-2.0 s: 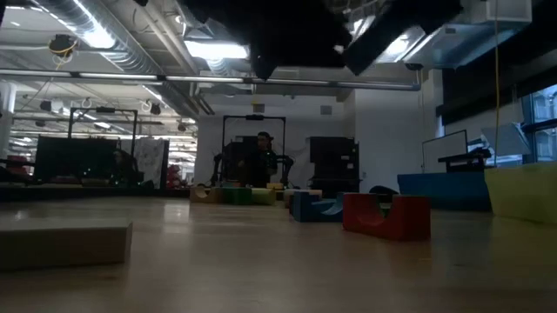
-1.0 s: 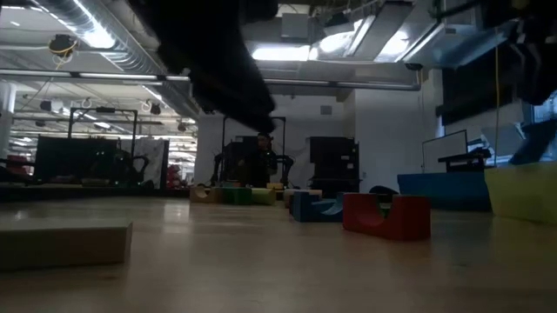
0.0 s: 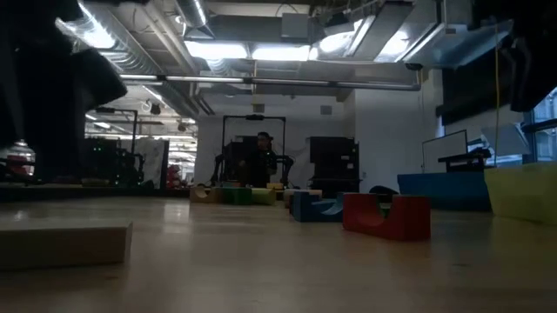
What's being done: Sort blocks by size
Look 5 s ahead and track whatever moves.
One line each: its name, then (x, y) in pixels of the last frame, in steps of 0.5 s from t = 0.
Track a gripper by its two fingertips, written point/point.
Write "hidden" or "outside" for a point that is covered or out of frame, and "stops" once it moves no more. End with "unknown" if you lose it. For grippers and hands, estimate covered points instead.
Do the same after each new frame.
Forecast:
plain wooden rectangular block: (63, 245) (63, 245) (61, 226) (178, 172) (295, 118) (396, 55) (403, 27) (401, 15) (402, 29) (462, 82) (515, 129)
robot's left gripper: (77, 165)/(23, 144) (81, 204)/(34, 201) (59, 227)/(11, 227) (52, 257)/(11, 269) (214, 216)/(213, 217) (389, 76)/(393, 72) (405, 35)/(410, 29) (411, 13)/(417, 6) (401, 35)/(414, 21) (353, 98)/(364, 92) (266, 151)/(270, 156)
robot's right gripper: (524, 113)/(518, 113) (515, 108)/(509, 110) (513, 108)/(508, 110) (500, 100)/(496, 104) (461, 47)/(452, 60) (450, 27)/(439, 41) outside/(408, 14) (414, 5)/(408, 14) (405, 23)/(401, 28) (459, 93)/(458, 92) (518, 127)/(518, 125)

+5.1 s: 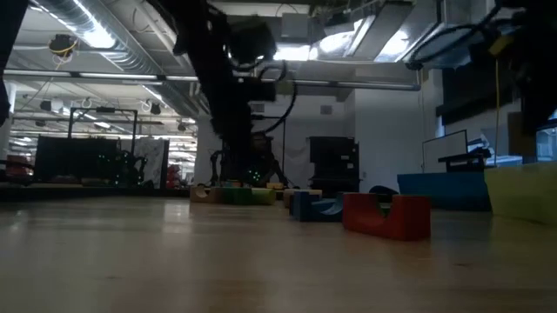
plain wooden arch block: (206, 195) (206, 195) (206, 195) (207, 195) (208, 195) (217, 194) (220, 193) stops
green block: (237, 196) (237, 196) (237, 196) (237, 196) (238, 196) (243, 196) (246, 197) stops
robot's left gripper: (252, 159)/(253, 164) (212, 171)/(207, 177) (209, 179)/(200, 183) (211, 192)/(201, 197) (212, 200)/(203, 204) (213, 203)/(210, 205) (223, 193)/(222, 194) (219, 197)/(216, 199) (221, 194)/(216, 200) (212, 192)/(217, 197) (206, 202)/(208, 206)
robot's right gripper: (528, 135)/(527, 133) (537, 147)/(536, 142) (525, 149)/(525, 146) (521, 149)/(521, 146) (518, 149)/(518, 146) (509, 148)/(509, 147) (455, 126)/(454, 130) (448, 121)/(446, 125) stops

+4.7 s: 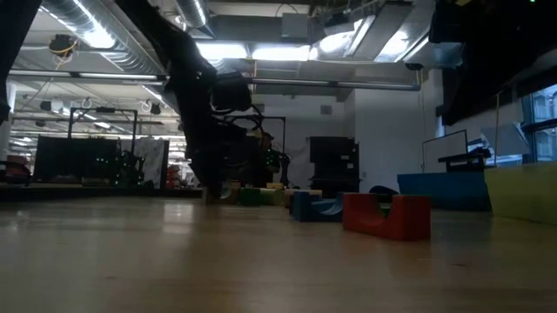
plain wooden arch block: (221, 193) (223, 193) (252, 171) (303, 88) (314, 51) (325, 14) (330, 20) (336, 24) (342, 23) stops
green block: (249, 197) (249, 197) (270, 197) stops
robot's left gripper: (212, 194)/(216, 198) (209, 202)/(210, 205) (237, 180)/(239, 178) (290, 108)/(287, 93) (310, 47)/(303, 23) (319, 32)/(311, 6) (322, 39)/(316, 15) (327, 51)/(324, 31) (336, 44)/(334, 27) (339, 38)/(336, 23) (334, 45)/(333, 26)
robot's right gripper: (448, 121)/(446, 125) (448, 121)/(446, 125) (431, 116)/(425, 118) (393, 85)/(385, 85) outside outside outside outside/(345, 16) outside/(341, 28) (344, 4)/(341, 27) outside/(349, 22)

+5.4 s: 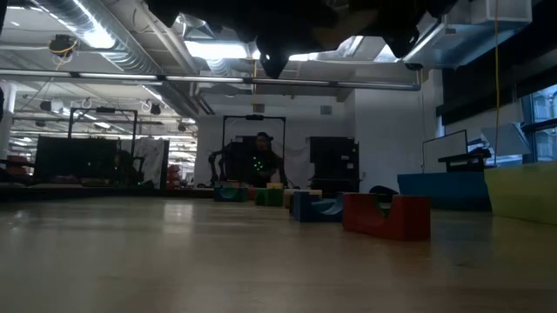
robot's left gripper: (335, 43)/(334, 25) (332, 61)/(334, 35) (306, 104)/(306, 88) (300, 122)/(307, 112) (254, 154)/(259, 157) (231, 163)/(234, 168) (228, 186)/(224, 193) (224, 198)/(225, 204) (221, 202)/(228, 203) (224, 200)/(234, 201) (218, 204)/(223, 206)
robot's right gripper: (359, 6)/(352, 28) (374, 19)/(365, 39) outside outside outside outside outside outside stops

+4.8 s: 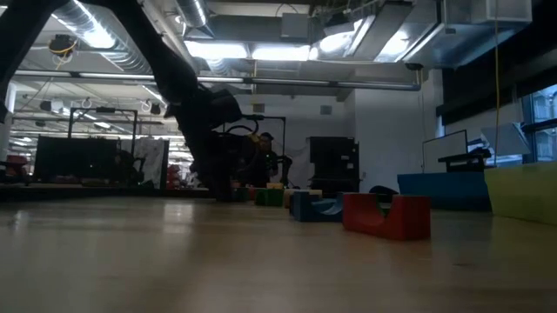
blue arch block: (230, 194) (232, 194) (247, 180) (302, 131) (340, 95) (371, 26) (381, 12) (381, 12) (385, 12) (411, 47) hidden
yellow cylinder block: (280, 197) (280, 197) (275, 196) (272, 196) (265, 196) (253, 196) (238, 196) (226, 196) (206, 196) (184, 196) (153, 196)
green block: (270, 197) (270, 197) (280, 197) (285, 198) stops
robot's left gripper: (221, 202)/(228, 204) (221, 204)/(224, 205) (235, 191)/(240, 186) (292, 151)/(293, 140) (327, 120)/(326, 108) (360, 53)/(360, 36) (365, 39)/(368, 24) (365, 41)/(367, 26) (356, 68)/(360, 43) (270, 99)/(271, 80) (206, 136)/(216, 124)
robot's right gripper: outside outside (548, 30)/(514, 56) (481, 46)/(472, 66) (419, 47)/(420, 71) (403, 13)/(391, 44) outside/(372, 16) (368, 6)/(365, 24) (377, 1)/(371, 22) (510, 19)/(490, 50) outside

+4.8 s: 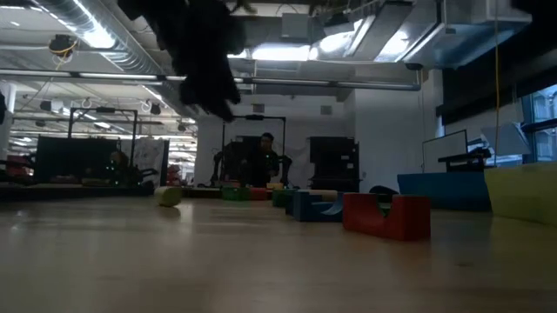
yellow cylinder block: (168, 196) (130, 196) (95, 196) (76, 197) (120, 171) (230, 106) (270, 69) (294, 39) (313, 13) (319, 6) (326, 2)
robot's left gripper: (233, 118)/(239, 104) (128, 149)/(146, 148) (70, 176)/(102, 182) (55, 206)/(91, 210) (83, 205)/(99, 206) (246, 123)/(254, 109) (301, 55)/(303, 38) (322, 15)/outside (322, 2)/outside outside outside
robot's right gripper: outside outside outside outside outside outside (428, 17)/(430, 39) (339, 7)/(345, 32) outside/(319, 13) outside/(313, 10) outside/(302, 16)

